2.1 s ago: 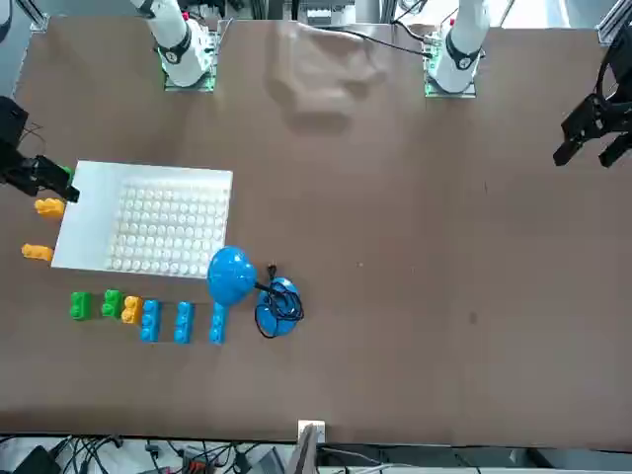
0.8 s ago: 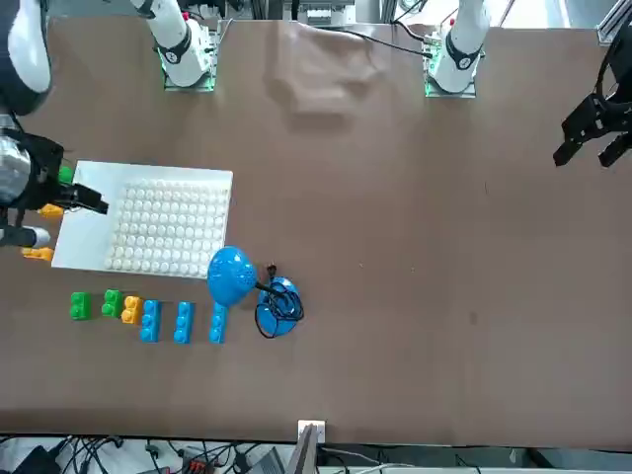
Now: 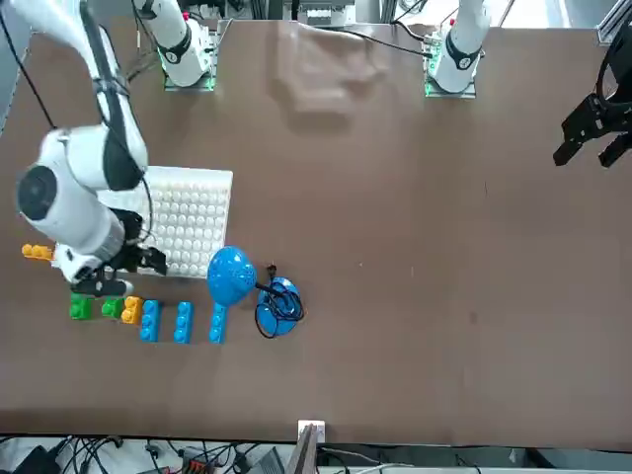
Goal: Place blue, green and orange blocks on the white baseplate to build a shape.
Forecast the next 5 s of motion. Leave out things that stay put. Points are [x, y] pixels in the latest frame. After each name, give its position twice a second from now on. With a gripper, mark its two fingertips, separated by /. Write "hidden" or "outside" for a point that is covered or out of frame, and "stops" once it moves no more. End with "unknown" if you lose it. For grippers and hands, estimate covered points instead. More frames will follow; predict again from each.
long blue block: [184, 322] [184, 322] [184, 322] [184, 322] [184, 322] [183, 322] [183, 324] [175, 325] [159, 302] [148, 250] [150, 208]
left gripper: [131, 268]/[165, 270] [158, 286]/[188, 286] [165, 300]/[193, 301] [168, 308]/[195, 309] [171, 317]/[197, 318] [173, 321]/[198, 322] [175, 323]/[194, 324] [166, 322]/[186, 323] [150, 298]/[170, 299] [139, 246]/[160, 247] [141, 205]/[160, 206]

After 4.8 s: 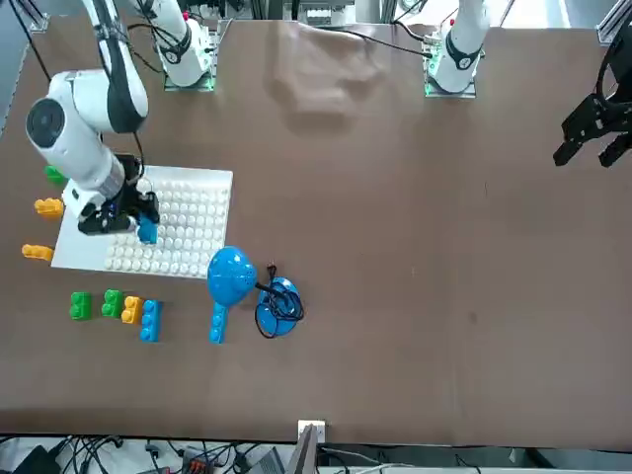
long blue block: [148, 222] [150, 199] [148, 193] [150, 193] [151, 193] stops
left gripper: [139, 218]/[159, 219] [141, 197]/[160, 197] [140, 191]/[157, 192] [141, 190]/[159, 191] [143, 190]/[161, 191] [144, 190]/[162, 191] stops

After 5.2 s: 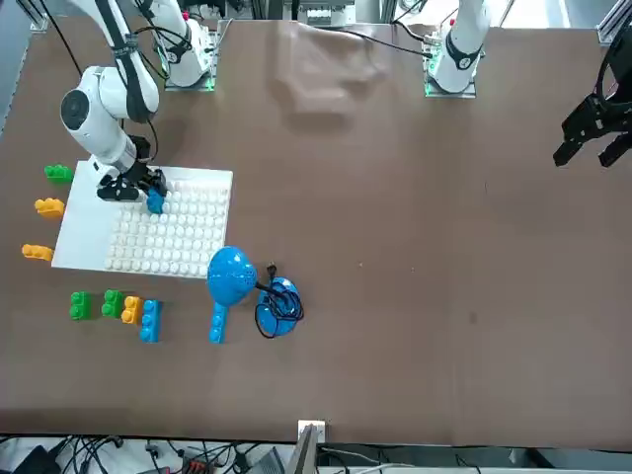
left gripper: [148, 192]/[166, 194] [147, 192]/[168, 193] [147, 192]/[170, 192] [146, 193]/[172, 192] [131, 210]/[158, 210] [116, 228]/[144, 228] [112, 262]/[141, 261] [124, 298]/[153, 296] [136, 311]/[164, 311] [140, 315]/[169, 315] [140, 316]/[169, 316]

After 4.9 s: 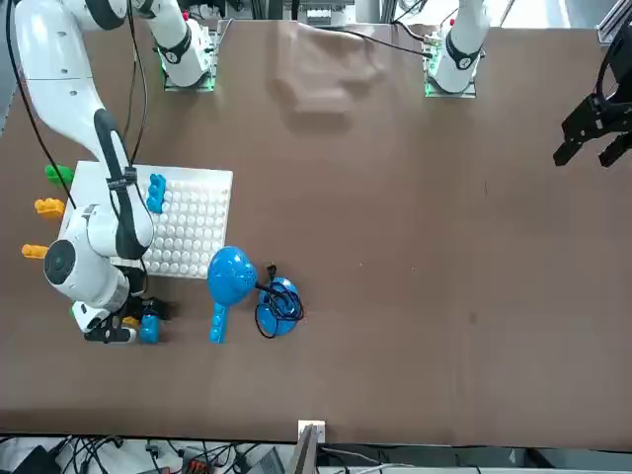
long blue block: [150, 321] [150, 321] [150, 321] [151, 321] [151, 321] [151, 322] [150, 320] [150, 307] [156, 281] [162, 256] [163, 237]
left gripper: [140, 316]/[169, 316] [141, 316]/[167, 316] [141, 316]/[166, 316] [141, 316]/[165, 316] [142, 316]/[164, 316] [142, 317]/[163, 317] [140, 315]/[162, 314] [139, 305]/[160, 298] [146, 283]/[162, 271] [153, 261]/[165, 245] [155, 245]/[164, 226]

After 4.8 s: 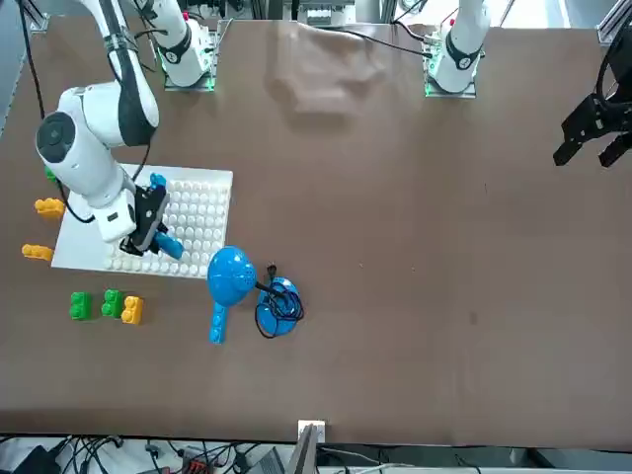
long blue block: [165, 243] [162, 232] [159, 221] [158, 214] [160, 214] [162, 215] [163, 217] [163, 217] [163, 217] [161, 214] [160, 212]
left gripper: [156, 250]/[166, 231] [153, 239]/[162, 220] [150, 228]/[158, 210] [150, 222]/[157, 203] [152, 222]/[159, 203] [154, 222]/[161, 204] [155, 224]/[162, 205] [155, 225]/[162, 206] [155, 225]/[162, 206] [154, 221]/[160, 203] [153, 219]/[159, 202]

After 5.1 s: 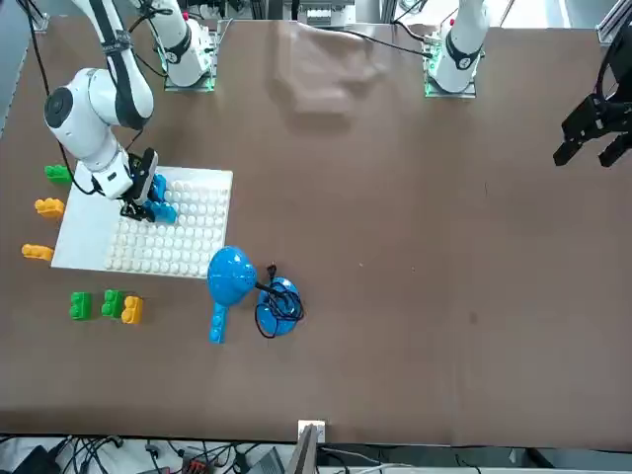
left gripper: [153, 219]/[159, 201] [152, 221]/[159, 202] [153, 222]/[159, 203] [153, 222]/[160, 204] [154, 222]/[161, 204] [156, 220]/[162, 201] [159, 215]/[164, 195] [159, 216]/[165, 193] [159, 217]/[167, 191] stops

